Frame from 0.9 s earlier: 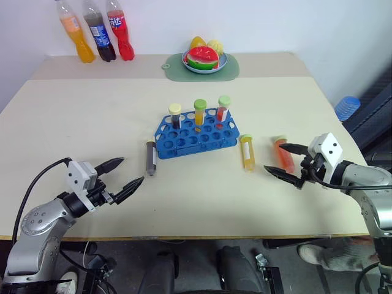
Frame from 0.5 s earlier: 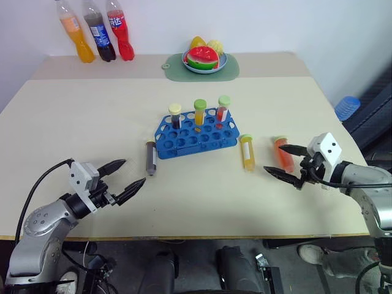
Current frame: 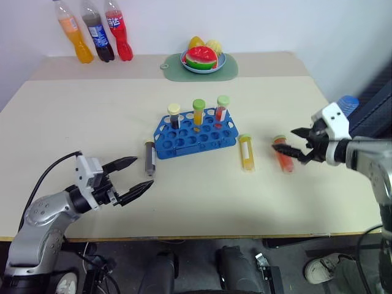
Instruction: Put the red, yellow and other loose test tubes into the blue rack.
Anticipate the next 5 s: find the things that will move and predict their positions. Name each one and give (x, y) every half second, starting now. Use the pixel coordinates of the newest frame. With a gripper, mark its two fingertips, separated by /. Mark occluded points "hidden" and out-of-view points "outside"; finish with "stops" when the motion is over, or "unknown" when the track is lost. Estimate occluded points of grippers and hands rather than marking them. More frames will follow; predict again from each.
red test tube with green cap: (284, 154) (285, 154) (287, 154) (274, 137) (243, 121) (227, 117) (222, 120) (227, 127) (230, 127) stops
left gripper: (137, 158)/(154, 181) (156, 168)/(164, 200) (156, 174)/(165, 205) (155, 174)/(166, 204) (154, 168)/(166, 197) (152, 166)/(164, 195) (151, 168)/(165, 196) (158, 165)/(171, 193) (167, 164)/(179, 191) (166, 168)/(180, 194) (166, 168)/(180, 195)
right gripper: (272, 146)/(291, 131) (271, 146)/(279, 145) (275, 150)/(282, 147) (264, 135)/(274, 128) (234, 117)/(247, 111) (220, 111)/(234, 107) (215, 115)/(229, 110) (223, 124)/(246, 101) (242, 146)/(260, 140) (243, 150)/(254, 145) (237, 147)/(245, 142)

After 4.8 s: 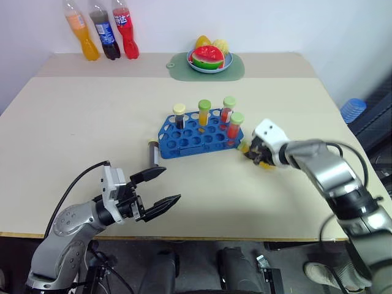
red test tube with green cap: (234, 129) (231, 128) (227, 127) (225, 126) (224, 126) (226, 127) (230, 127) (235, 127) (238, 127) stops
yellow test tube with green cap: (255, 156) (236, 141) (217, 127) (202, 121) (199, 126) (202, 131) (205, 132) (210, 131) (212, 130) stops
dark test tube with cream cap: (154, 157) (152, 157) (150, 158) (148, 158) (146, 159) (148, 158) (151, 157) (154, 156) (156, 156) (149, 165) (148, 167)
left gripper: (167, 168)/(181, 195) (164, 167)/(178, 194) (162, 166)/(176, 192) (160, 164)/(174, 190) (154, 156)/(170, 178) (146, 144)/(157, 156) (148, 143)/(150, 148) (152, 137)/(158, 145) (155, 139)/(163, 146) (151, 155)/(157, 159) (152, 159)/(156, 161)
right gripper: (244, 154)/(251, 149) (226, 137)/(236, 133) (208, 121)/(220, 117) (193, 113)/(207, 109) (186, 125)/(204, 116) (198, 153)/(216, 132) (228, 178)/(233, 147) (231, 176)/(238, 147) (233, 173)/(243, 147) (233, 169)/(244, 144) (230, 166)/(241, 140)

